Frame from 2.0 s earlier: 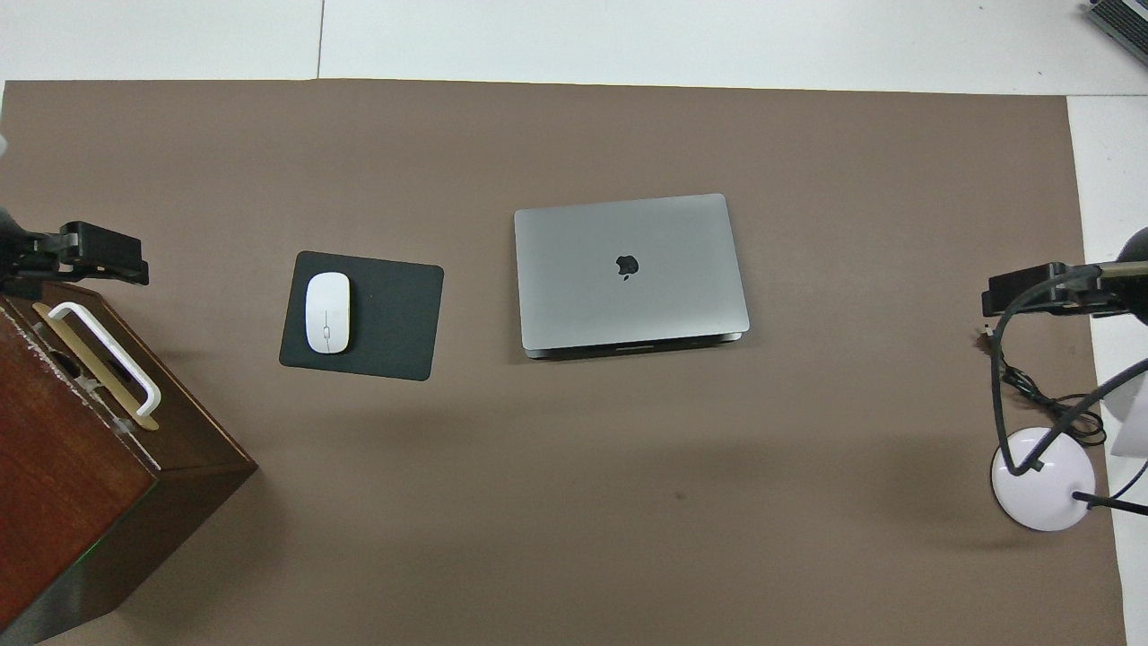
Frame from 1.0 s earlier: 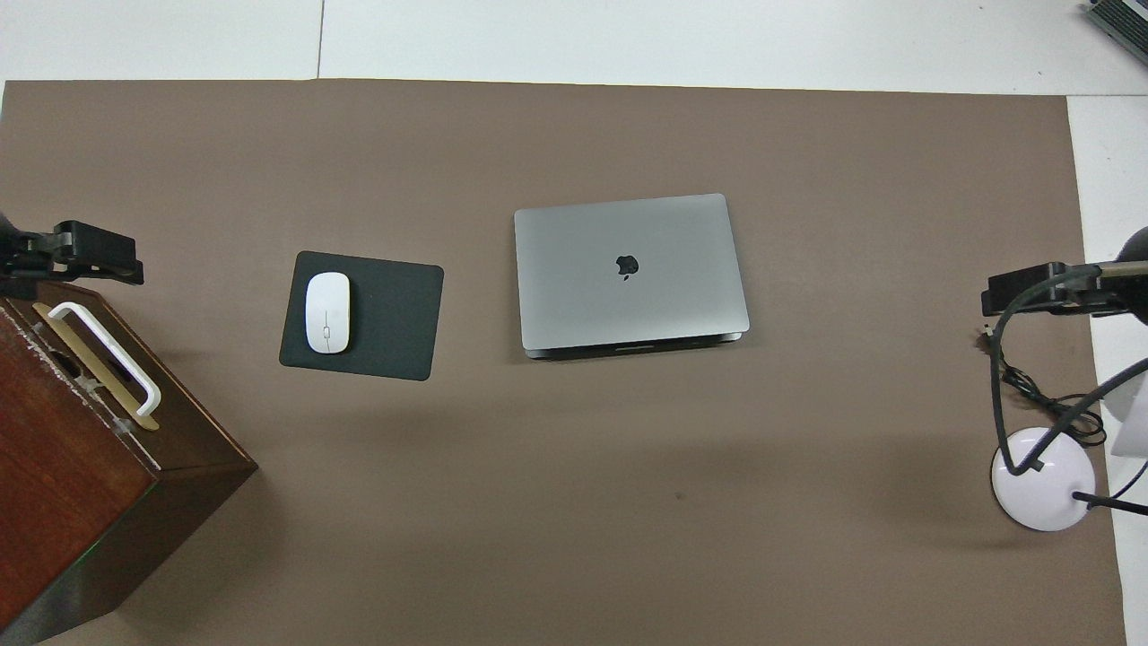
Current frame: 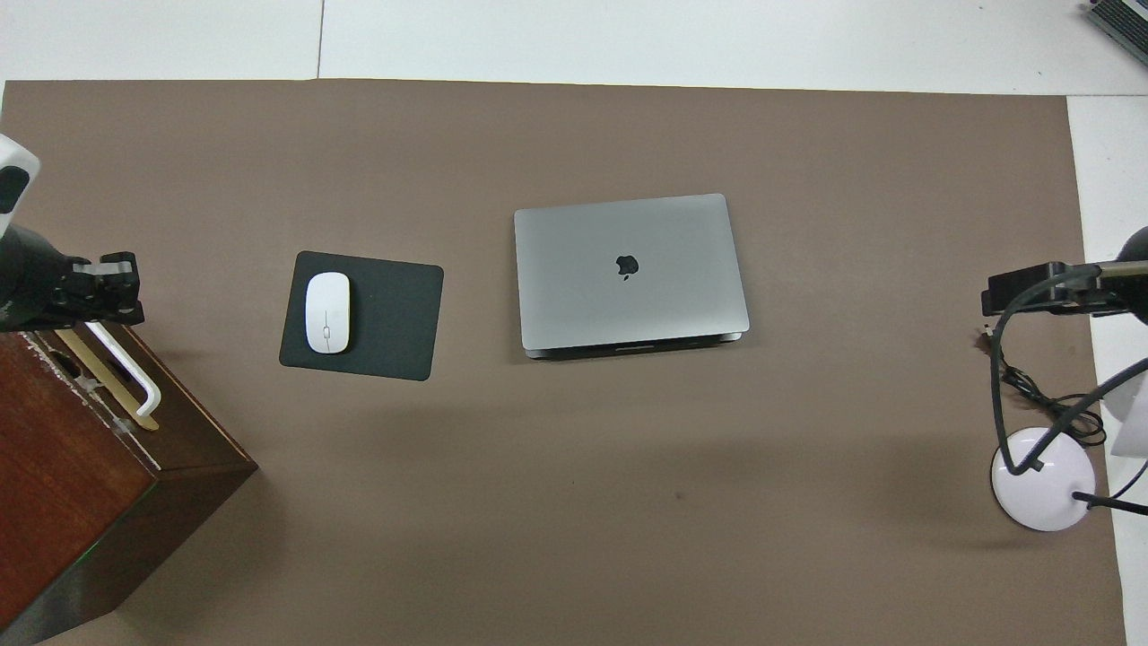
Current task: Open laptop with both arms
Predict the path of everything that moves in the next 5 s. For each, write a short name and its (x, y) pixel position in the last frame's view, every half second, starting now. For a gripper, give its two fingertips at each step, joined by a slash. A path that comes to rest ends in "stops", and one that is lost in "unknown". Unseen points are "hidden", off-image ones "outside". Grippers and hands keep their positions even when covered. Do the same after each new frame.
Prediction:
robot's left gripper: (129, 311)/(128, 311) (195, 302)/(195, 303) (252, 288)/(252, 289) (297, 283)/(297, 284) (348, 293)/(349, 294) (399, 306)/(399, 306) (428, 320)/(429, 321) (457, 335)/(457, 336) (500, 339)/(501, 340) (511, 344)/(511, 345) (528, 347)/(528, 347)
robot's right gripper: (1097, 304)/(992, 303) (1097, 304)/(992, 303) (1097, 304)/(992, 303) (1071, 303)/(967, 308) (1014, 298)/(914, 319) (932, 289)/(844, 330) (881, 264)/(810, 329) (823, 252)/(770, 327) (771, 249)/(734, 325) (716, 254)/(689, 326) (680, 260)/(662, 329)

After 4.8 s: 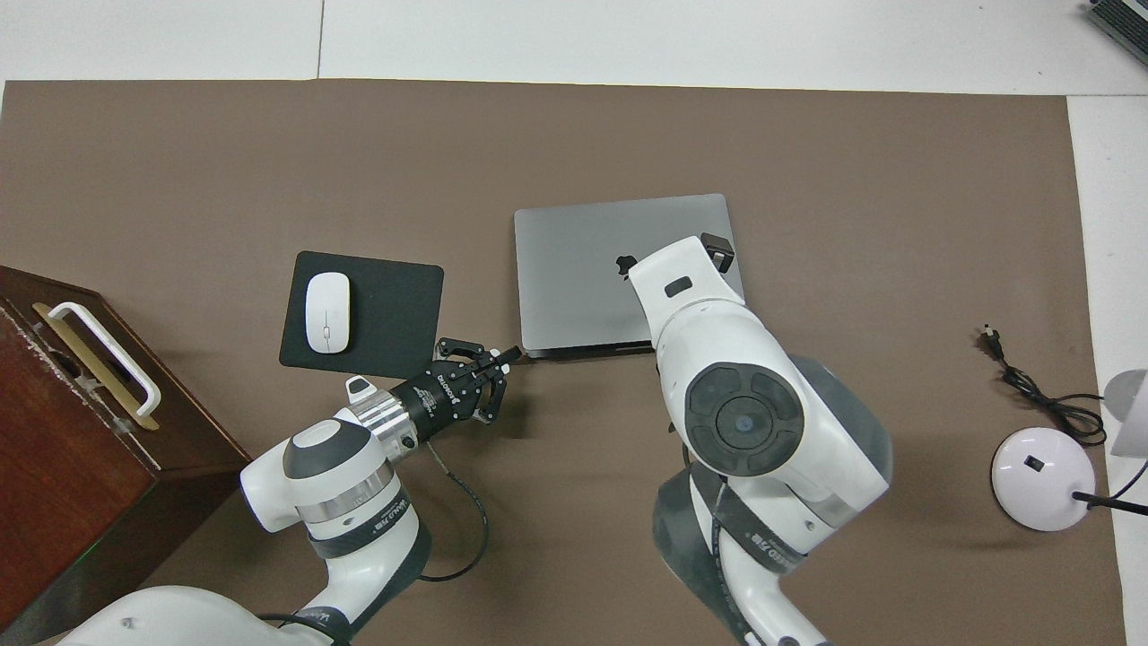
robot's left gripper: (520, 347)/(521, 347) (529, 344)/(529, 344) (527, 334)/(528, 335) (527, 330)/(527, 330) (536, 329)/(537, 330) stops
robot's right gripper: (693, 259)/(670, 329) (663, 261)/(649, 329) (646, 270)/(635, 334) (629, 281)/(621, 343) (626, 281)/(619, 342) (626, 266)/(617, 328) (626, 266)/(617, 327) (626, 265)/(618, 327) (626, 257)/(618, 319) (627, 247)/(618, 310) (628, 239)/(617, 302)

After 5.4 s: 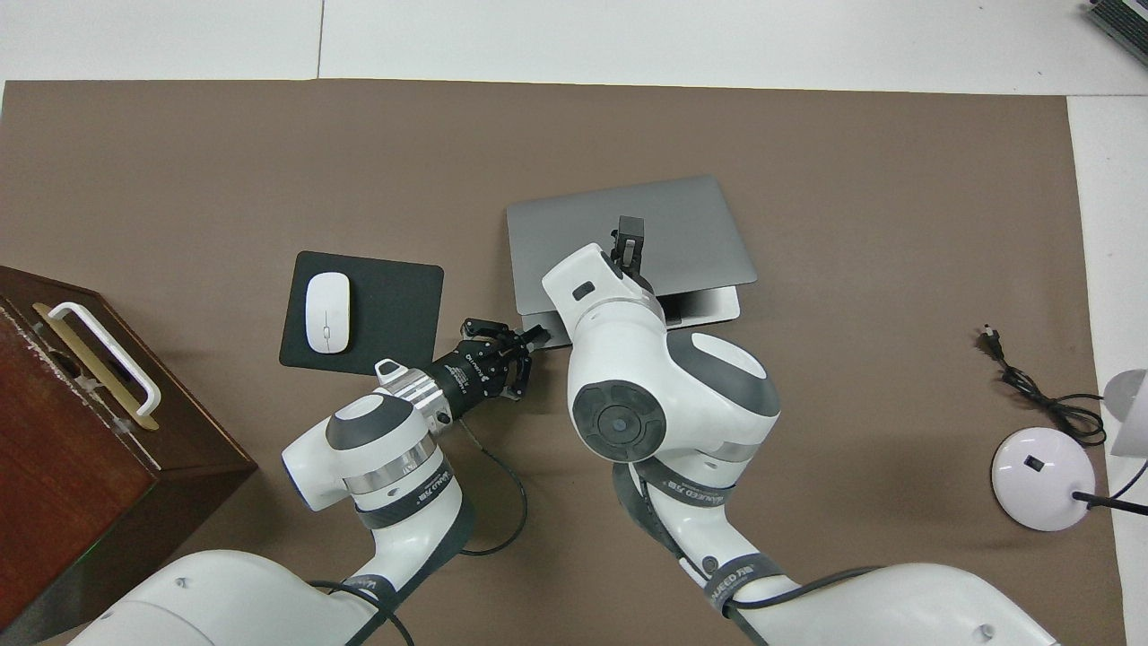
robot's right gripper: (627, 231)/(617, 296) (629, 216)/(618, 281) (633, 202)/(621, 269) (636, 191)/(623, 258) (634, 179)/(622, 247) (635, 159)/(622, 229) (635, 153)/(623, 223) (633, 140)/(622, 211) (638, 124)/(627, 196) (644, 106)/(633, 179) (642, 93)/(632, 167)

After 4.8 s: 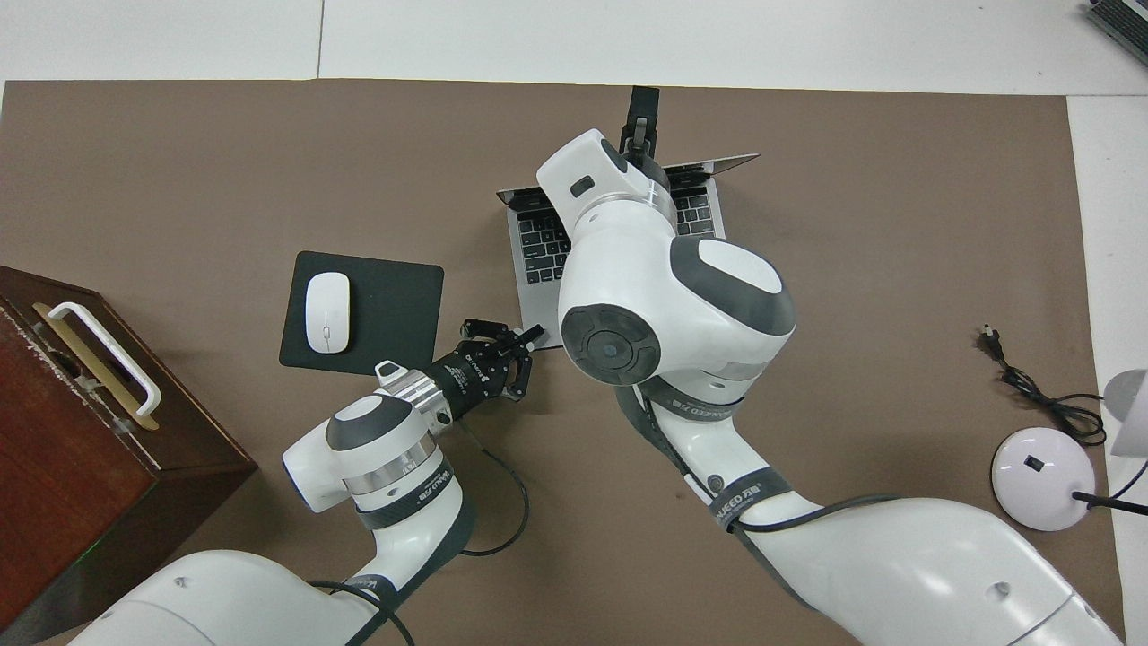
robot's left gripper: (538, 325)/(539, 325) (538, 325)/(539, 325) (538, 325)/(539, 325) (538, 325)/(539, 325) (538, 325)/(539, 325) (538, 325)/(539, 325) (538, 325)/(538, 325) (526, 316)/(527, 317) (498, 278)/(498, 278) (487, 213)/(487, 213) (452, 177)/(452, 178)
robot's right gripper: (644, 100)/(632, 173) (642, 87)/(632, 161) (644, 75)/(635, 149) (641, 65)/(635, 140) (646, 62)/(639, 137) (670, 72)/(651, 148) (693, 90)/(662, 168) (713, 128)/(666, 203) (781, 145)/(713, 214) (852, 169)/(766, 223) (915, 202)/(818, 234)

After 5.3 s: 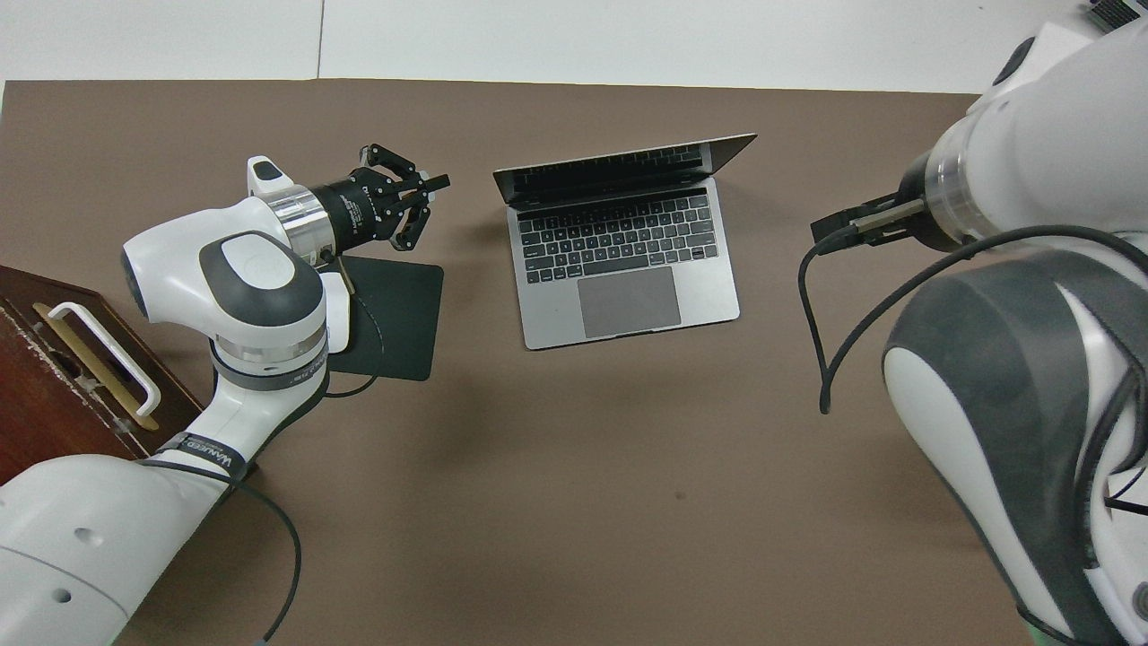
robot's left gripper: (431, 171)/(431, 171) (342, 152)/(342, 153) (274, 164)/(274, 164) (169, 216)/(168, 217) (60, 306)/(59, 306) (60, 339)/(16, 361) (102, 318)/(9, 360) (89, 303)/outside (99, 287)/(8, 319) (105, 281)/(12, 310) (124, 281)/(32, 308)
robot's right gripper: (942, 216)/(843, 237) (979, 230)/(879, 237) (1033, 256)/(930, 256) (1077, 265)/(974, 259) (1093, 263)/(991, 259) outside/(1040, 256) (1144, 273)/(1033, 272) (1104, 293)/(1000, 292) stops

